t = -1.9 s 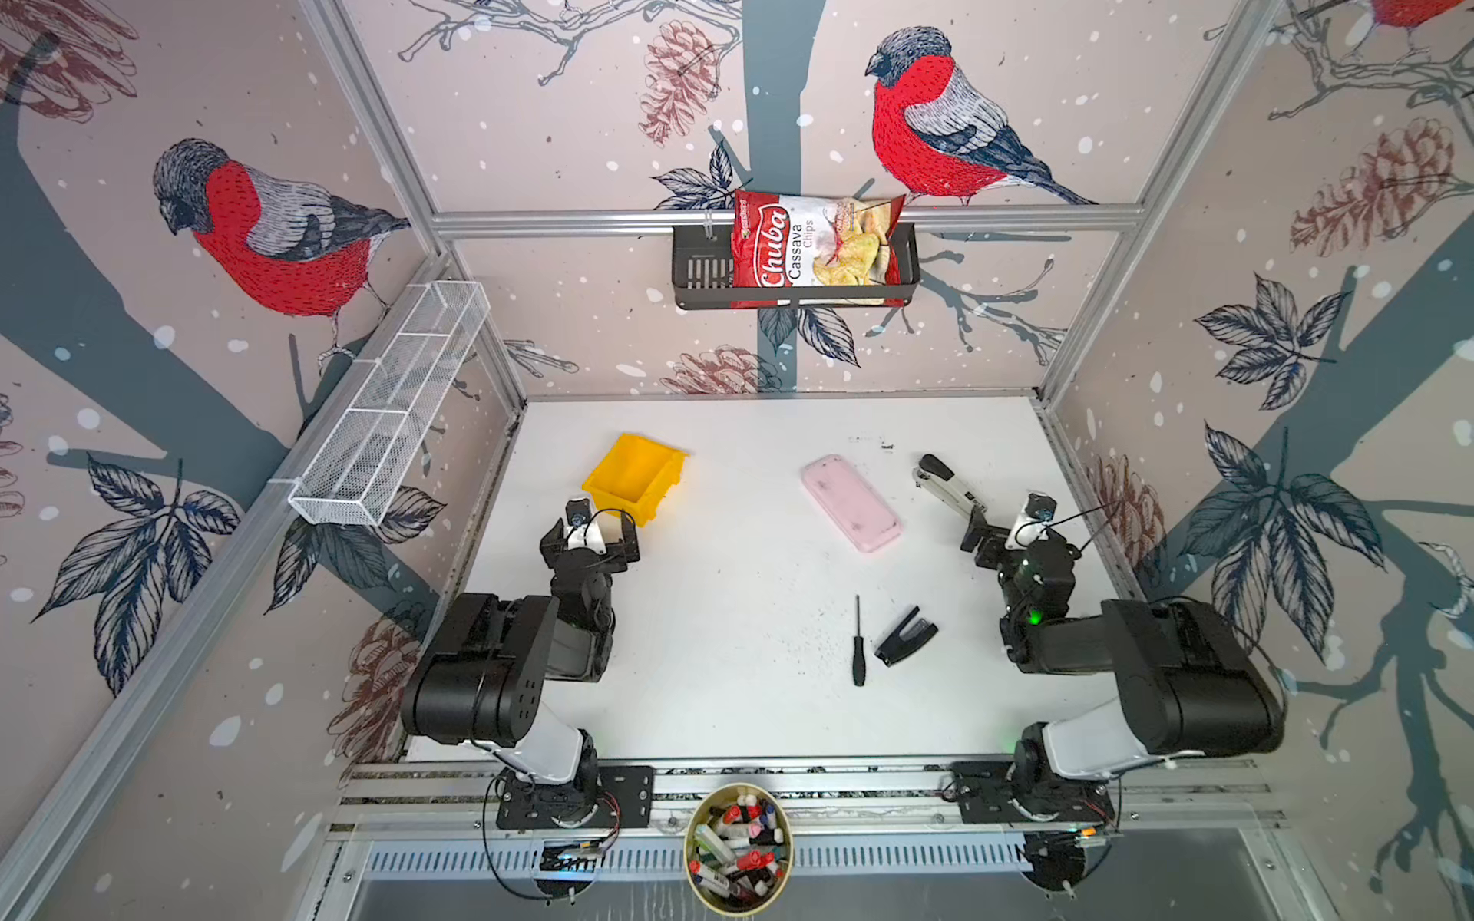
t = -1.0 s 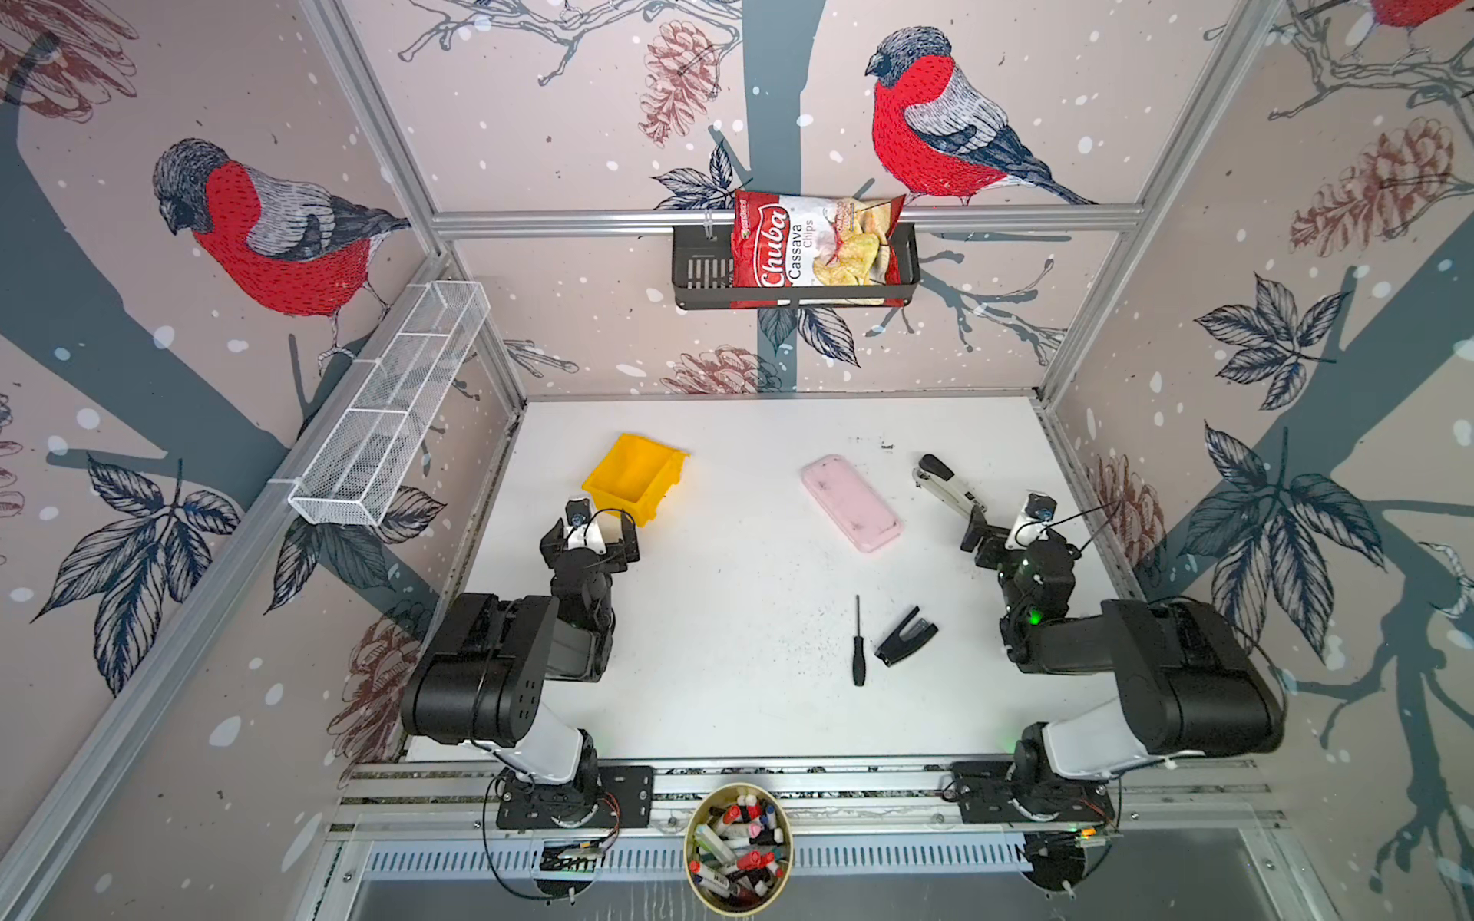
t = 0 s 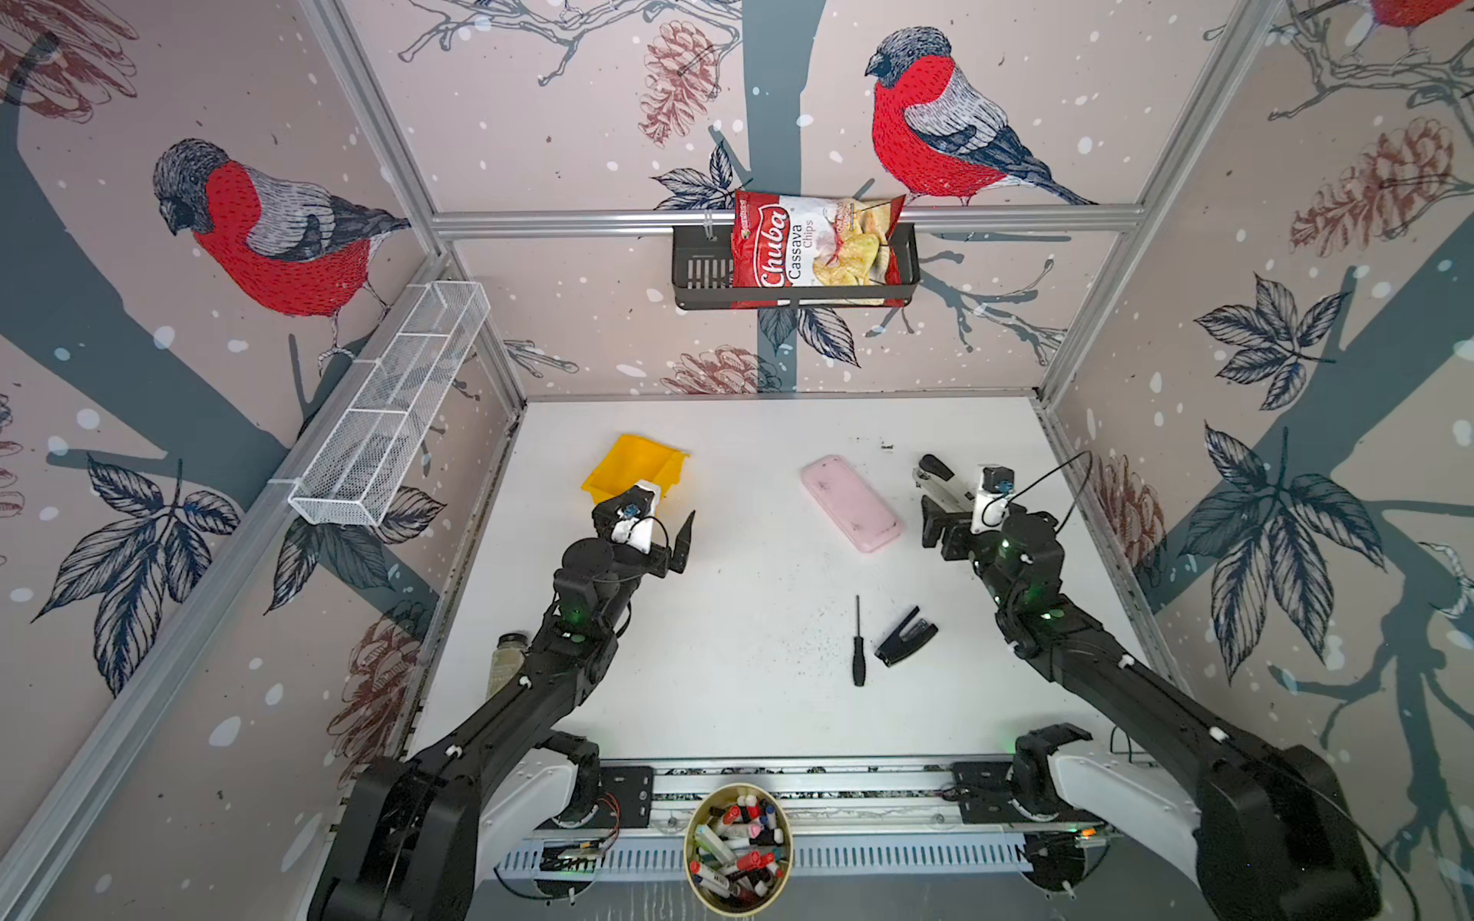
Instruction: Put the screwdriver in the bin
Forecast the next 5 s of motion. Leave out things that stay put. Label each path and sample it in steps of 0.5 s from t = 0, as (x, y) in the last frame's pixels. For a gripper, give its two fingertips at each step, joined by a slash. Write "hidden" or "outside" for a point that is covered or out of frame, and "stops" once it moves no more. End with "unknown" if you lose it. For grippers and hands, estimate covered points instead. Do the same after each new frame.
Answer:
black screwdriver: (859, 642) (859, 642) (859, 642) (859, 642) (868, 645) (873, 647) (862, 610) (861, 527) (854, 484) (838, 469) (834, 466)
left gripper: (636, 488)/(693, 509) (686, 516)/(735, 557) (707, 546)/(746, 594) (726, 553)/(755, 606) (727, 553)/(755, 607) (728, 551)/(757, 607) (707, 510)/(751, 549) (721, 476)/(768, 494) (766, 470)/(802, 484) (818, 478)/(836, 492) (832, 483)/(844, 495)
right gripper: (926, 497)/(974, 507) (875, 539)/(889, 573) (841, 566)/(843, 603) (845, 599)/(864, 606) (855, 602)/(869, 604) (861, 603)/(873, 603) (854, 568)/(866, 568) (862, 479)/(869, 484) (860, 429)/(863, 436) (845, 410)/(847, 417) (841, 406)/(843, 414)

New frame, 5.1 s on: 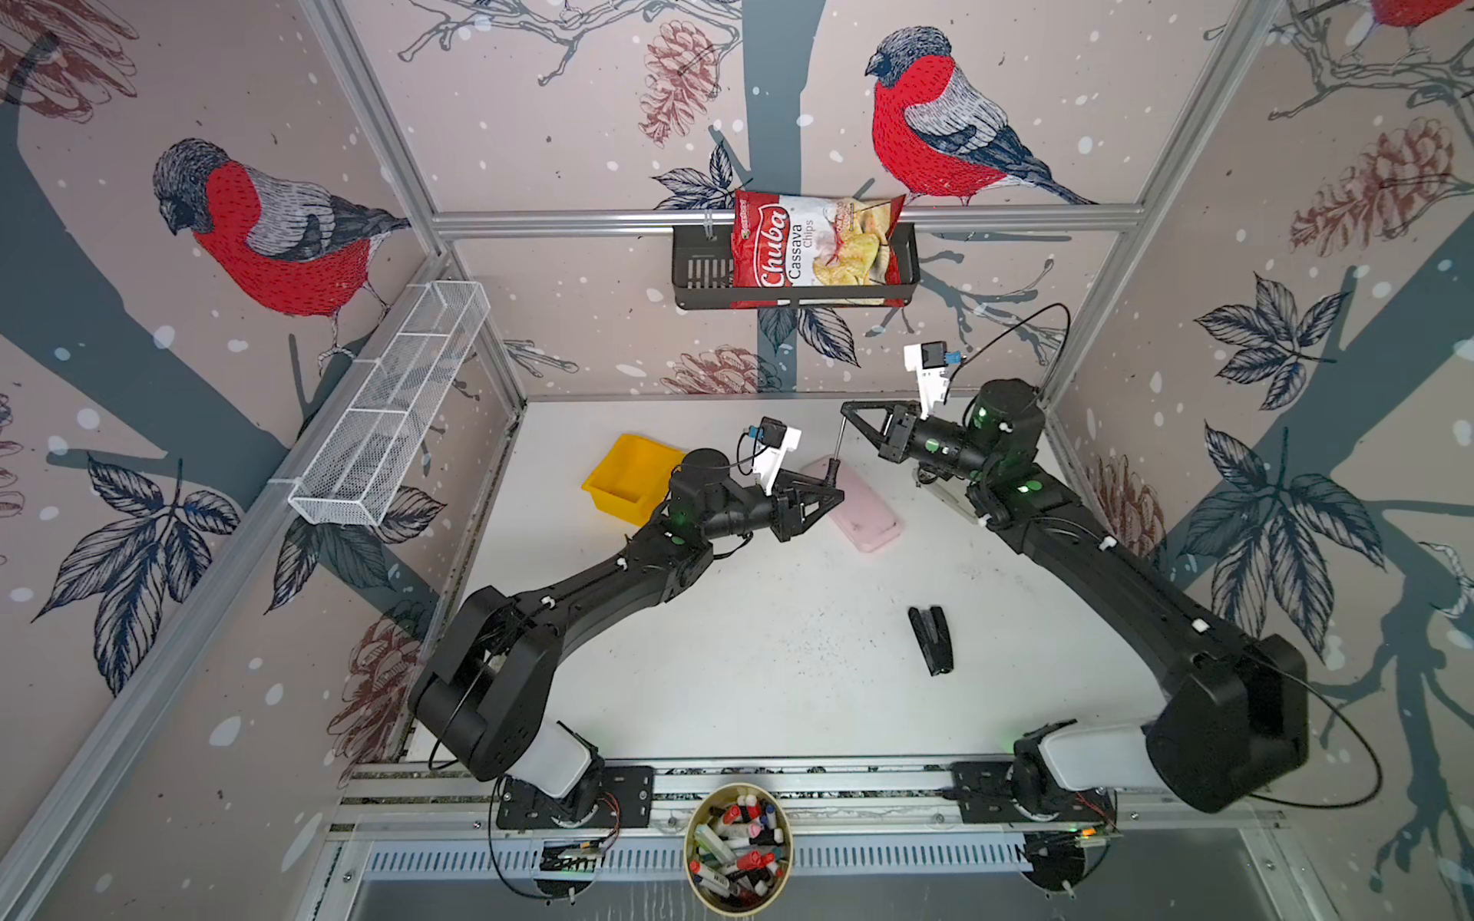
black screwdriver: (834, 465) (834, 465) (818, 460) (748, 456) (685, 456) (641, 460) (631, 470) (631, 476) (631, 482) (629, 487) hidden
left gripper: (834, 484)/(845, 495) (834, 484)/(841, 495) (820, 481)/(827, 490) (748, 470)/(758, 477) (681, 474)/(691, 480) (638, 476)/(648, 481) (627, 488)/(638, 490) (625, 494)/(638, 495) (608, 477)/(643, 482) (609, 459)/(654, 466) (613, 466)/(659, 468)
right gripper: (841, 405)/(843, 414) (841, 408)/(843, 414) (836, 419)/(864, 408) (792, 454)/(827, 421) (733, 477)/(767, 433) (704, 500)/(743, 446) (708, 510)/(745, 455) (711, 511)/(748, 456) (712, 511)/(748, 456) (732, 491)/(772, 445) (792, 479)/(838, 447)

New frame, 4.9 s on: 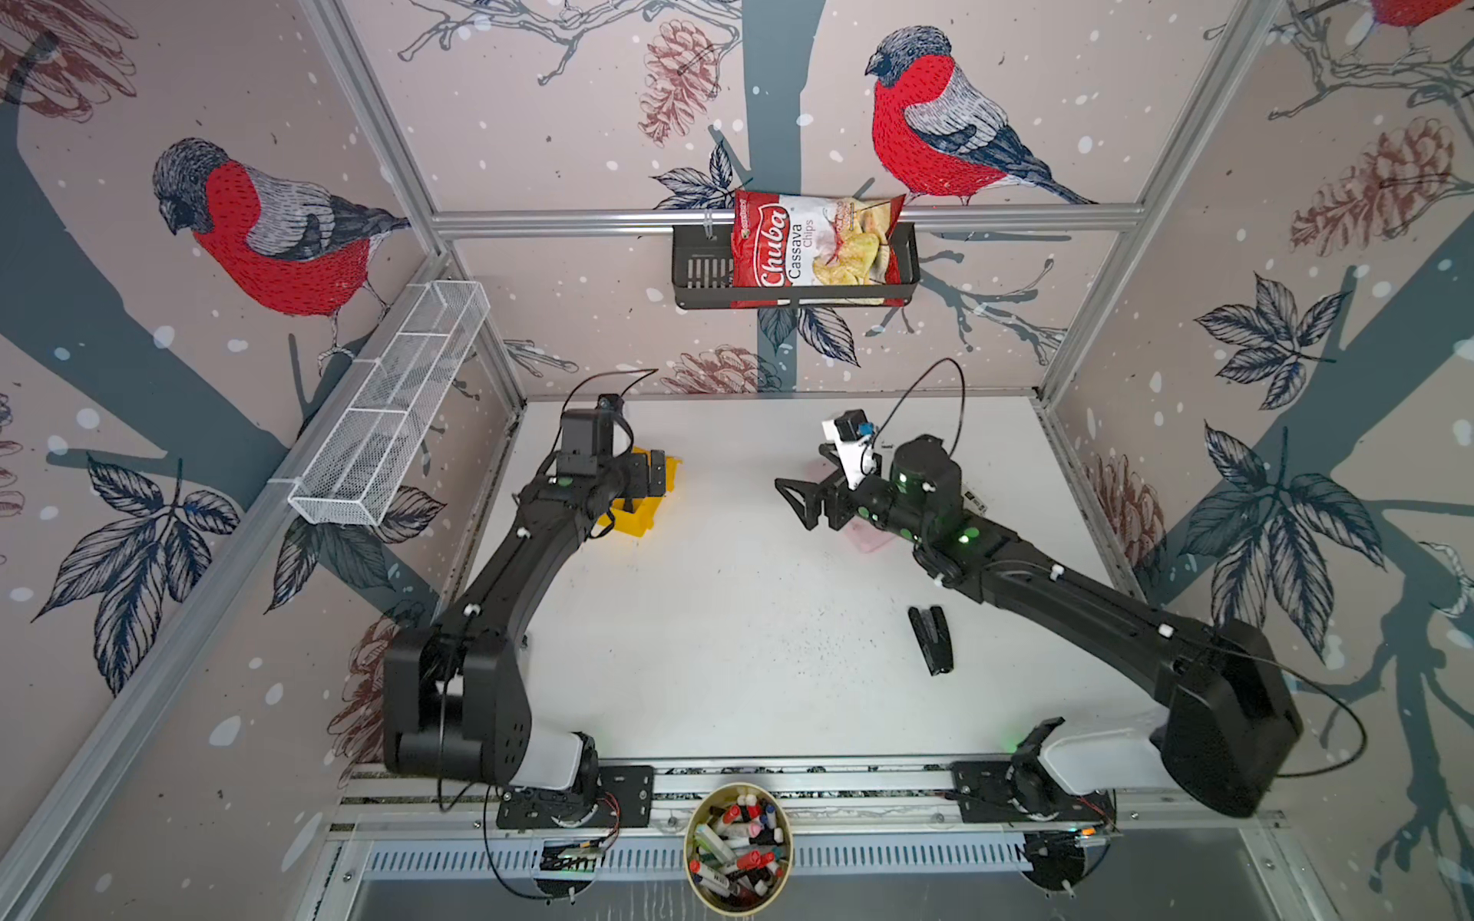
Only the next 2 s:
left gripper: (617, 458)/(661, 460) (594, 497)/(653, 497) (566, 523)/(633, 523) stops
right gripper: (774, 479)/(820, 444) (866, 477)/(910, 458) (962, 506)/(1020, 510) (979, 515)/(1042, 523) (975, 512)/(1039, 517)

